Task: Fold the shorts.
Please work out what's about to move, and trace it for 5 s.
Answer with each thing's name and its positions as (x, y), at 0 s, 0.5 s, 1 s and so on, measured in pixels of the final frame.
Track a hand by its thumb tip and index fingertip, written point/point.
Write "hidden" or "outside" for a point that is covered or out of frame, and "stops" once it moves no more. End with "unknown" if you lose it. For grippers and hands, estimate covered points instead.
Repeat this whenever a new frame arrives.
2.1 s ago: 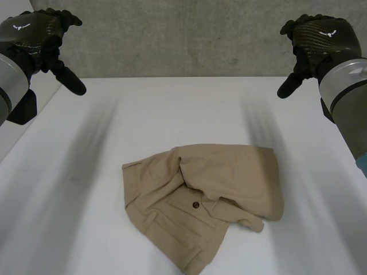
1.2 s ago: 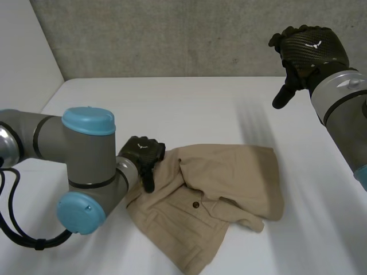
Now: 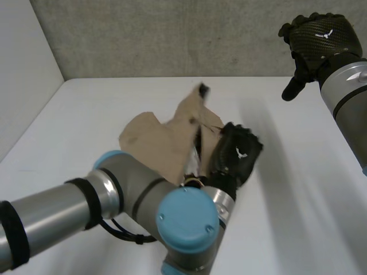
khaki shorts: (181, 143) (172, 159) (167, 159) (199, 126) (225, 123) (249, 127) (267, 129) (262, 121) (231, 120) (193, 122) (174, 95)
left robot hand: (241, 175)/(258, 152) (189, 129)/(195, 90) (108, 120)/(113, 57) (97, 130)/(100, 70) (100, 137)/(104, 80) (108, 144)/(113, 89) (116, 149)/(123, 97) (127, 149)/(136, 99) (115, 120)/(122, 81) (96, 85)/(101, 59) (84, 47)/(87, 34)
right robot hand: (286, 97)/(280, 35) (267, 119)/(259, 58) (201, 182)/(185, 130) (244, 122)/(241, 100) (256, 132)/(255, 114) (260, 160)/(258, 137) (263, 173)/(260, 149) (262, 133)/(254, 113) (268, 115)/(259, 96) (276, 104)/(267, 84) (276, 79)/(269, 59)

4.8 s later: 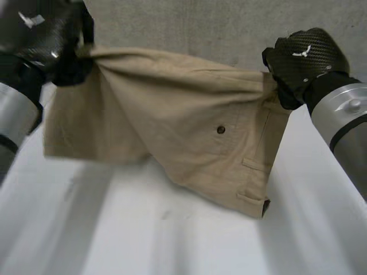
khaki shorts: (171, 123) (179, 53) (184, 44) (184, 126) (183, 143) (183, 144) (178, 170) (186, 200) (183, 203) (179, 194) (177, 194)
left robot hand: (85, 63)/(88, 46) (82, 24)/(85, 17) (90, 42)/(94, 37) (113, 148)/(121, 128) (109, 182)/(122, 154) (110, 183)/(118, 166) (100, 231)/(112, 212) (119, 237)/(138, 207) (127, 163)/(142, 134) (115, 162)/(122, 149) (115, 158)/(126, 130)
right robot hand: (281, 97)/(272, 77) (270, 52)/(264, 33) (260, 61)/(255, 44) (253, 154)/(243, 140) (255, 173)/(246, 158) (255, 174)/(246, 159) (265, 185)/(253, 170) (280, 219)/(263, 206) (278, 222)/(260, 206) (277, 211)/(261, 194) (275, 208)/(258, 191)

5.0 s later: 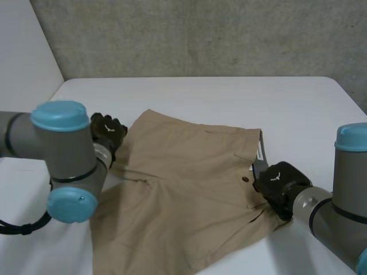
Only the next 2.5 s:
khaki shorts: (177, 194) (174, 186) (176, 180) (180, 178) (187, 180) (187, 180)
left robot hand: (115, 158)/(126, 130) (116, 218)/(127, 169) (129, 260)/(141, 216) (124, 233)/(133, 205) (127, 214)/(137, 189) (128, 211)/(138, 186)
right robot hand: (275, 208)/(258, 191) (263, 172)/(255, 165) (262, 171)/(255, 162) (263, 175)/(255, 166) (273, 203)/(251, 170) (272, 212)/(254, 187)

